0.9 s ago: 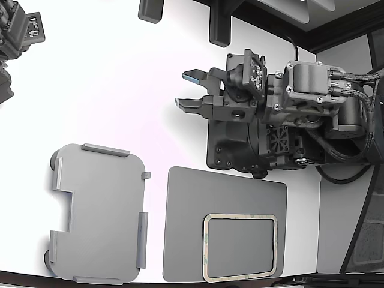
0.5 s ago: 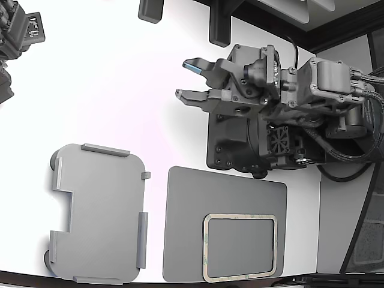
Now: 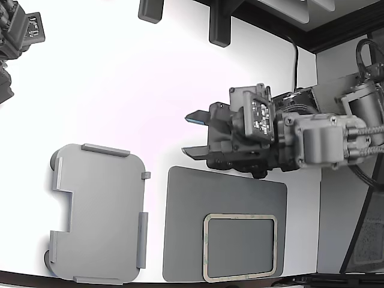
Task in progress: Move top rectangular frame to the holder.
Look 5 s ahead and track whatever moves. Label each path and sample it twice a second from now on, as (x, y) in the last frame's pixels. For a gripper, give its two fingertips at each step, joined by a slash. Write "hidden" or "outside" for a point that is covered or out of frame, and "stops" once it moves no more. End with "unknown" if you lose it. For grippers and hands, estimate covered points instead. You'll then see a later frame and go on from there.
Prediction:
thin beige rectangular frame: (241, 247) (241, 247) (241, 247) (241, 247) (241, 247) (241, 247) (244, 250) (234, 280) (163, 261) (134, 243) (119, 230)
right gripper: (185, 118)/(182, 149) (218, 176)/(214, 202) (238, 210)/(236, 233) (236, 208)/(235, 229) (232, 206)/(231, 224) (230, 212)/(229, 218) (234, 214)/(233, 220) (230, 237)/(227, 243) (185, 224)/(183, 230) (164, 211)/(162, 216) (151, 200)/(149, 205)

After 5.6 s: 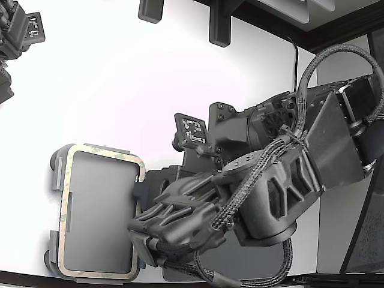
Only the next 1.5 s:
right gripper: (135, 187)/(133, 192) (136, 186)/(134, 192) (152, 146)/(141, 156) (168, 106)/(148, 119)

